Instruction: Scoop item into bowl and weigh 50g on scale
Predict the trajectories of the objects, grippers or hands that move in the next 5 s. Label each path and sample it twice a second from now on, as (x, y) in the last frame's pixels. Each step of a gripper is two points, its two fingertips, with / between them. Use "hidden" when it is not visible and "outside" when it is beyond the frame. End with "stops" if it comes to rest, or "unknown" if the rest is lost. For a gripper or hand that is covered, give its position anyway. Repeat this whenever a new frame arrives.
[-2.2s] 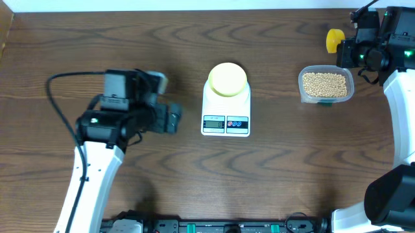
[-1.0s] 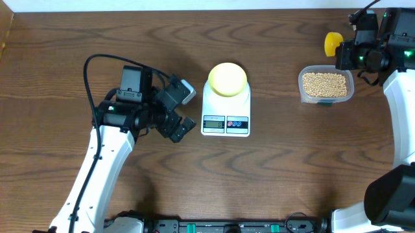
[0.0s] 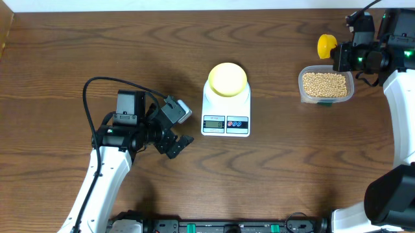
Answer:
yellow measuring scoop: (331, 49) (331, 50) (331, 50) (331, 50) (330, 50) (330, 50) (328, 51) (324, 56) (336, 61) (341, 68) (340, 75)
robot's right gripper: (332, 53)/(332, 53) (332, 54)/(332, 54) (331, 54)/(331, 54) (331, 55)/(331, 55) (331, 55)/(331, 55) (331, 55)/(331, 55) (329, 55)/(329, 55) (325, 59)/(325, 59) (336, 65)/(336, 65) (345, 70)/(345, 70) (342, 78)/(342, 78)

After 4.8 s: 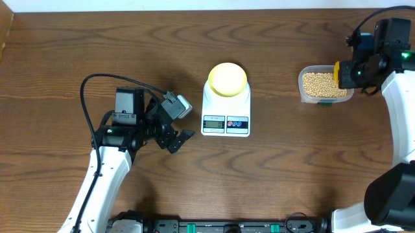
yellow measuring scoop: (341, 74) (338, 77) (338, 79) (334, 81) (334, 82) (344, 81) (342, 75) (310, 65) (255, 66) (235, 73) (225, 75)
robot's right gripper: (344, 76)/(344, 76) (343, 78)/(343, 78) (339, 84)/(339, 84) (335, 88)/(335, 88) (330, 91)/(330, 91) (348, 90)/(348, 90) (352, 84)/(352, 84) (313, 73)/(313, 73) (259, 74)/(259, 74) (232, 83)/(232, 83) (230, 80)/(230, 80)

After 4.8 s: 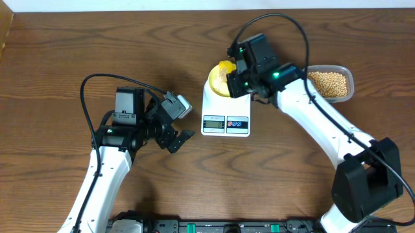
yellow measuring scoop: (230, 72) (217, 79) (268, 53) hidden hidden (331, 80) (331, 80) (332, 81) (333, 78) (333, 71) (318, 62)
robot's right gripper: (231, 81)/(231, 81) (230, 81)/(230, 81) (273, 67)/(273, 67) (337, 81)/(337, 81) (333, 88)/(333, 88) (324, 90)/(324, 90) (330, 89)/(330, 89) (320, 91)/(320, 91) (338, 88)/(338, 88) (336, 81)/(336, 81) (318, 73)/(318, 73)

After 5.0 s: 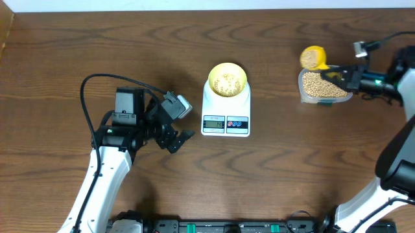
yellow measuring scoop: (318, 62) (268, 60) (244, 66) (233, 70) (233, 69) (271, 64) (308, 60) (338, 57) (336, 58) (334, 60) (330, 67)
robot's right gripper: (318, 73)/(318, 73) (273, 70)/(273, 70) (243, 76)/(243, 76) (237, 81)/(237, 81) (241, 77)/(241, 77) (275, 65)/(275, 65) (354, 59)/(354, 59) (342, 67)/(342, 67) (342, 75)/(342, 75) (335, 68)/(335, 68) (334, 75)/(334, 75)

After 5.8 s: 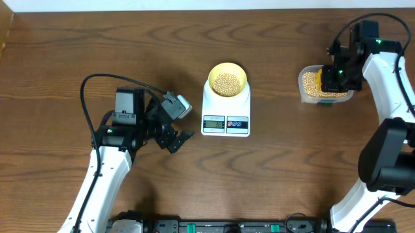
yellow measuring scoop: (324, 78) (322, 80) (332, 80) (330, 74) (301, 64) (261, 59) (241, 64) (235, 68) (236, 62) (235, 54) (242, 53)
robot's right gripper: (324, 88)/(324, 88) (314, 91)/(314, 91) (334, 90)/(334, 90) (336, 84)/(336, 84) (302, 71)/(302, 71) (259, 66)/(259, 66) (243, 73)/(243, 73) (238, 77)/(238, 77) (240, 73)/(240, 73) (239, 66)/(239, 66) (241, 64)/(241, 64)

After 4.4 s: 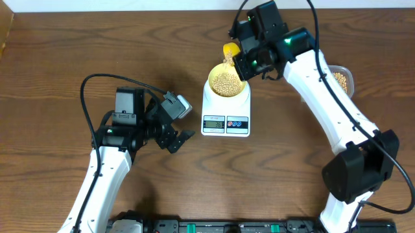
yellow measuring scoop: (235, 55) (235, 52) (270, 53) (305, 54) (338, 61) (346, 69) (344, 78) (335, 87) (332, 90) stops
robot's right gripper: (239, 66)/(239, 66) (240, 65)/(240, 65) (241, 64)/(241, 64) (296, 55)/(296, 55) (338, 69)/(338, 69) (342, 70)/(342, 70) (344, 77)/(344, 77) (326, 84)/(335, 100) (341, 99)/(363, 124) (368, 69)/(399, 96) (390, 69)/outside

